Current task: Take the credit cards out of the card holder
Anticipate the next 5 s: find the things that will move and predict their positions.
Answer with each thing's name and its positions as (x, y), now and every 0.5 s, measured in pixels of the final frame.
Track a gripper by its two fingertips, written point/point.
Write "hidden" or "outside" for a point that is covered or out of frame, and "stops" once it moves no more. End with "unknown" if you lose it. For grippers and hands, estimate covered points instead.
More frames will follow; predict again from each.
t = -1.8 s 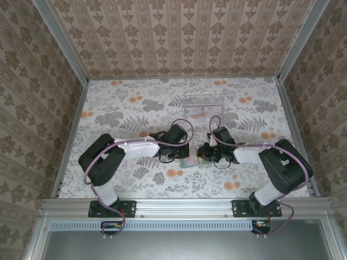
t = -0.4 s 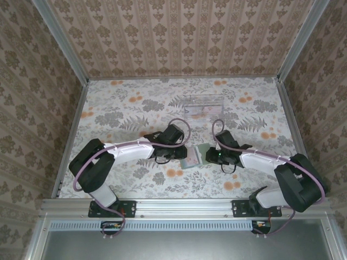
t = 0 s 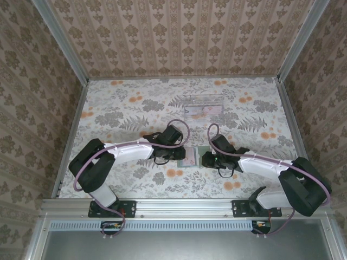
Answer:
pink credit card: (189, 156) (189, 156) (190, 156) (193, 156) (195, 155) (194, 154) (193, 153) (196, 152) (202, 150) (208, 148) hidden
robot's right gripper: (203, 162)/(206, 162) (196, 155)/(200, 155) (193, 156)/(196, 157) (194, 155)/(195, 155) (201, 154)/(201, 155) (196, 152)/(199, 154) (194, 151)/(197, 152) (193, 151)/(195, 152) (195, 152)/(196, 152) (211, 147)/(211, 147) (216, 135)/(216, 136)

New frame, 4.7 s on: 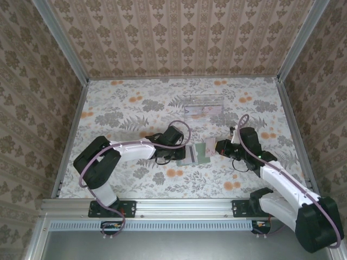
pink credit card: (211, 147) hidden hidden hidden hidden hidden hidden hidden hidden hidden (213, 110)
robot's left gripper: (183, 155)/(183, 155) (165, 146)/(181, 145) (141, 148)/(156, 147) (136, 156)/(150, 154) stops
robot's right gripper: (215, 146)/(215, 146) (206, 127)/(206, 127) (202, 119)/(202, 118) (210, 115)/(210, 114) (212, 110)/(212, 109) (212, 108)/(212, 108) (214, 109)/(214, 108) (214, 110)/(214, 110) (213, 110)/(214, 104) (213, 110)/(214, 103) (212, 106)/(215, 99)

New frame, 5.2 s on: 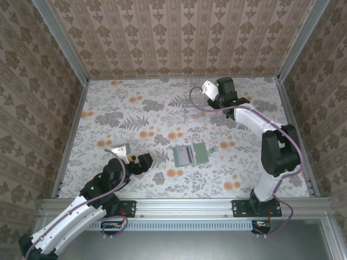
robot's left gripper: (135, 157)/(150, 154) (149, 157)/(161, 155) (168, 154)/(176, 153) (171, 155)/(178, 154) (173, 155)/(179, 155) (175, 155)/(181, 155) (175, 157)/(180, 156) (178, 157)/(184, 157) (191, 154)/(197, 155) (187, 153)/(192, 153) (183, 154)/(188, 154)
robot's right gripper: (211, 99)/(216, 92) (199, 121)/(206, 119) (203, 152)/(210, 152) (201, 153)/(207, 153) (199, 154)/(205, 155) (199, 156)/(205, 157) (199, 156)/(205, 157) (199, 156)/(205, 157) (201, 156)/(207, 157) (204, 155)/(206, 155) (200, 157)/(202, 157)

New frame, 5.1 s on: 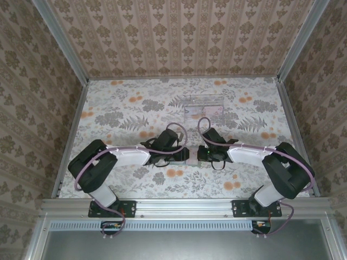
robot's left gripper: (183, 155)/(188, 155) (184, 156)/(188, 156) (183, 156)/(187, 156) (176, 153)/(180, 152) (176, 155)/(179, 154) (176, 155)/(179, 154) (176, 155)/(179, 154) (170, 155)/(173, 155) (171, 154)/(174, 154) (171, 155)/(174, 154) (174, 155)/(177, 155)
robot's right gripper: (199, 156)/(200, 156) (197, 157)/(199, 157) (196, 157)/(197, 157) (196, 158)/(198, 158) (194, 158)/(196, 158) (192, 158)/(194, 158) (192, 157)/(193, 157) (191, 158)/(193, 157) (189, 158)/(191, 158) stops

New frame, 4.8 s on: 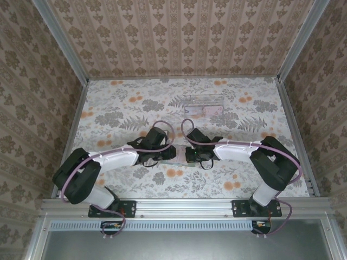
robot's left gripper: (171, 154)/(174, 153) (176, 155)/(179, 154) (178, 154)/(180, 154) (179, 154)/(179, 154) (174, 153)/(174, 153) (173, 153)/(173, 153) (178, 153)/(178, 153) (178, 154)/(178, 154) (177, 154)/(177, 154) (174, 153)/(174, 153) (174, 153)/(174, 153)

